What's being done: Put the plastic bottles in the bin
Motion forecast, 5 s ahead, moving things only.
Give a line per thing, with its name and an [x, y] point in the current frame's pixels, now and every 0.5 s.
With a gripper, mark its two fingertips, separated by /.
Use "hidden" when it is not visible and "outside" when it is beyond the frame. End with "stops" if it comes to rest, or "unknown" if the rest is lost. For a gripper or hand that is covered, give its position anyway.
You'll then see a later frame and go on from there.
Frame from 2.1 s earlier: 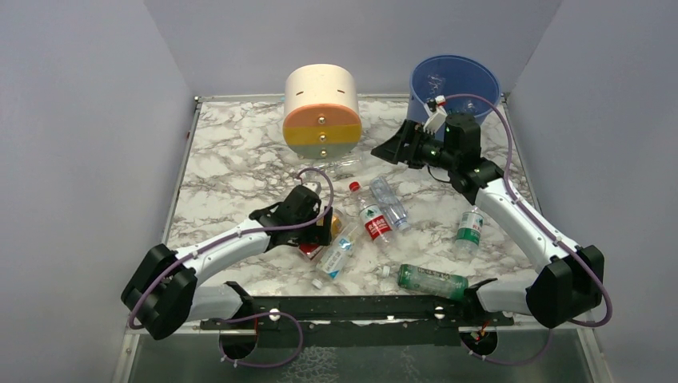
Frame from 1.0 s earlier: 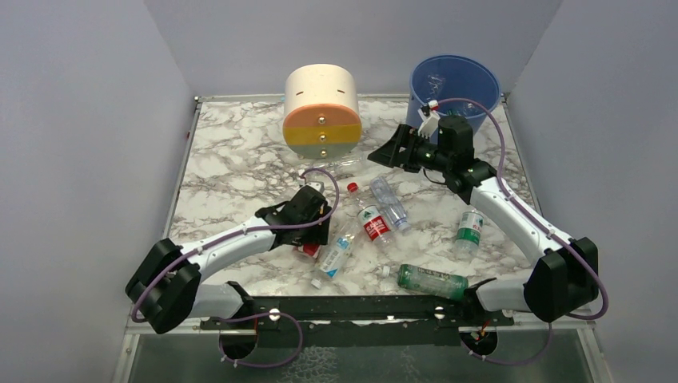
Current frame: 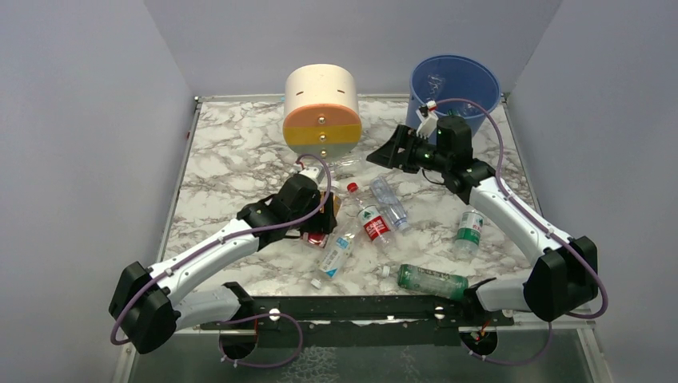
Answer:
red and gold labelled bottle: [326, 218] [332, 213] [337, 211] [340, 208] [341, 208] [340, 207] [339, 207] [337, 209] [338, 210] [337, 203] [347, 180]
robot's left gripper: [314, 219]/[335, 223] [323, 217]/[343, 222] [330, 215]/[349, 221] [334, 212]/[353, 218] [334, 210]/[353, 216] [332, 208]/[351, 214] [330, 209]/[350, 215] [328, 208]/[351, 215] [323, 205]/[349, 213] [317, 190]/[344, 199] [311, 192]/[339, 200]
robot's right gripper: [368, 158]/[384, 161] [366, 158]/[382, 162] [363, 160]/[379, 165] [348, 168]/[365, 171] [337, 180]/[354, 182] [332, 188]/[348, 189] [333, 189]/[346, 190] [333, 190]/[345, 190] [331, 191]/[344, 192] [331, 185]/[344, 185] [336, 165]/[350, 164]

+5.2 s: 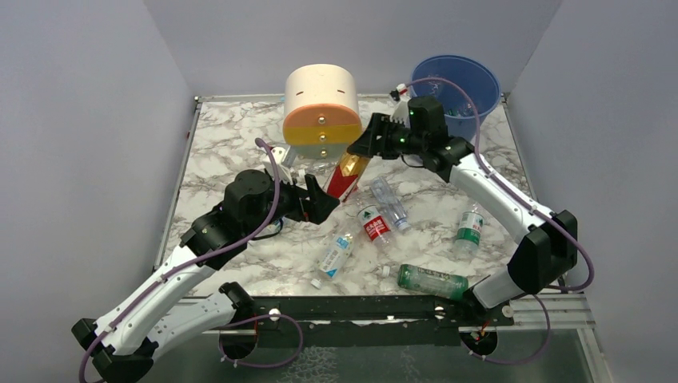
red and gold labelled bottle: [351, 170] [378, 128] [409, 79] [441, 64] [460, 74] hidden hidden hidden hidden hidden hidden
robot's left gripper: [311, 192]/[338, 200] [312, 193]/[340, 201] [313, 194]/[340, 202] [314, 195]/[341, 203] [316, 195]/[343, 203] [317, 194]/[345, 201] [320, 194]/[347, 202] [333, 206]/[358, 215] [361, 232]/[383, 248] [385, 247]/[403, 268] [388, 253]/[404, 275]
robot's right gripper: [350, 149]/[364, 150] [383, 107]/[397, 110] [417, 52]/[434, 56] [458, 33]/[479, 41] [477, 45]/[500, 53] [474, 58]/[504, 69] [467, 64]/[498, 76] [437, 70]/[466, 80] [422, 86]/[447, 94] stops

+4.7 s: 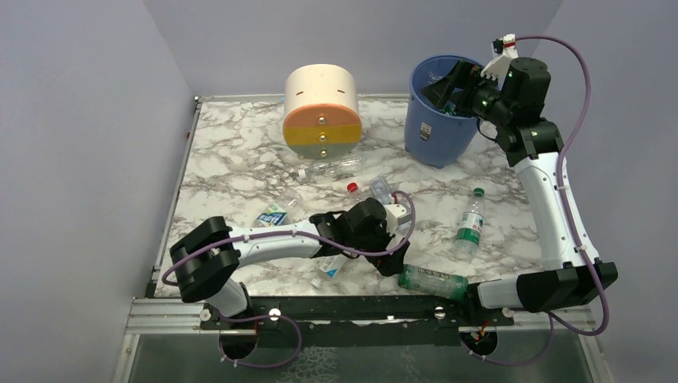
green bottle with white cap: [427, 279] [427, 279] [427, 279] [427, 279] [428, 282] [429, 281] [428, 274] [426, 257] [414, 234] [404, 215] [397, 208]
robot's left gripper: [386, 249]/[404, 271] [393, 251]/[409, 274] [400, 257]/[414, 281] [407, 264]/[419, 289] [409, 272]/[420, 298] [406, 275]/[415, 292] [403, 267]/[413, 285] [398, 253]/[410, 272] [386, 234]/[399, 253] [372, 217]/[387, 233] [365, 212]/[381, 228]
robot's right gripper: [423, 90]/[448, 95] [422, 90]/[447, 95] [421, 93]/[445, 98] [420, 95]/[443, 100] [417, 101]/[441, 106] [416, 101]/[439, 106] [416, 101]/[438, 107] [415, 101]/[437, 107] [413, 102]/[434, 108] [410, 105]/[430, 112] [407, 110]/[425, 117]

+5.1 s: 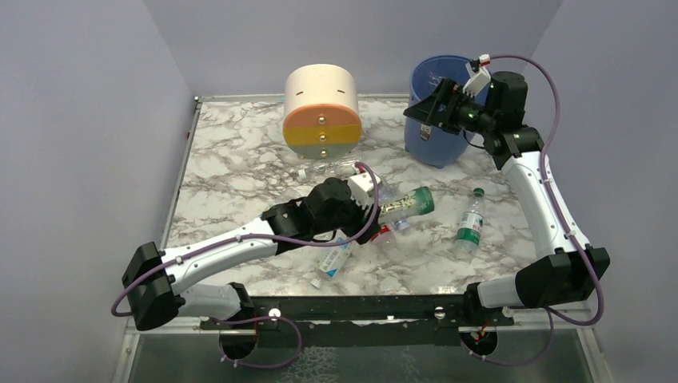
green bottle with white cap: [396, 207] [393, 199] [388, 190] [380, 182] [372, 177] [367, 175] [363, 174] [360, 172] stops
robot's left gripper: [365, 212]/[380, 227] [360, 205]/[376, 220] [356, 198]/[373, 212] [350, 192]/[367, 204] [341, 190]/[360, 201] [337, 188]/[355, 198] [334, 186]/[353, 196] [333, 186]/[352, 195] [330, 185]/[355, 196] [326, 183]/[355, 194] [316, 178]/[346, 189]
robot's right gripper: [406, 112]/[425, 118] [404, 119]/[421, 126] [398, 133]/[414, 141] [389, 144]/[404, 153] [381, 149]/[396, 156] [373, 153]/[388, 160] [367, 160]/[382, 166] [366, 161]/[378, 167] stops

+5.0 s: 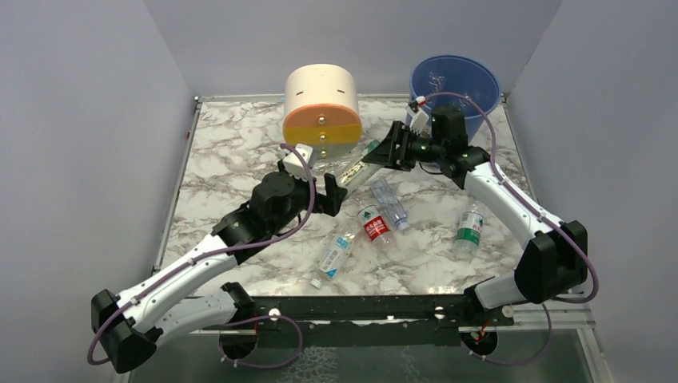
green bottle with white cap: [357, 170] [353, 159] [363, 121] [411, 90] [459, 59] [449, 74] [439, 89] stops
robot's left gripper: [316, 178]/[346, 189] [305, 174]/[336, 184] [305, 174]/[336, 183] [311, 177]/[341, 187] [320, 179]/[349, 190] [325, 181]/[354, 192] [328, 181]/[356, 193] [337, 184]/[364, 196] [362, 189]/[388, 198] [402, 194]/[427, 205] [432, 208]/[458, 218]
robot's right gripper: [365, 159]/[376, 164] [365, 145]/[378, 148] [372, 105]/[388, 107] [413, 54]/[436, 57] [465, 39]/[492, 45] [467, 52]/[492, 55] [464, 57]/[498, 62] [459, 54]/[495, 62] [454, 70]/[491, 79] [452, 81]/[488, 90] [457, 83]/[494, 92]

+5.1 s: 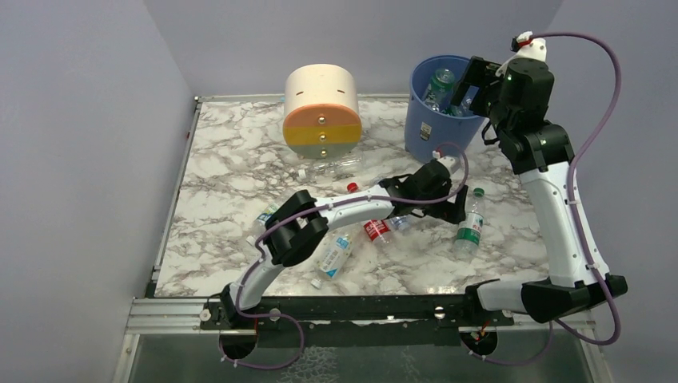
clear bottle with green cap: [470, 223] [470, 223] [470, 223] [470, 223] [463, 221] [450, 218] [435, 208] [394, 206] [370, 187] [361, 172] [358, 164]
robot's left gripper: [439, 207]/[465, 217] [454, 217]/[481, 225] [456, 224]/[482, 231] [458, 226]/[483, 232] [460, 228]/[478, 233] [439, 225]/[456, 228] [424, 220]/[441, 226] [382, 218]/[400, 226] [357, 203]/[375, 208] [350, 180]/[368, 183] [348, 178]/[365, 180]
robot's right gripper: [458, 84]/[494, 93] [460, 86]/[496, 96] [455, 93]/[491, 101] [453, 97]/[488, 105] [452, 99]/[487, 107] [449, 99]/[484, 107] [445, 101]/[478, 108] [427, 113]/[457, 118] [414, 128]/[441, 132] [397, 134]/[421, 138] [388, 134]/[409, 139]

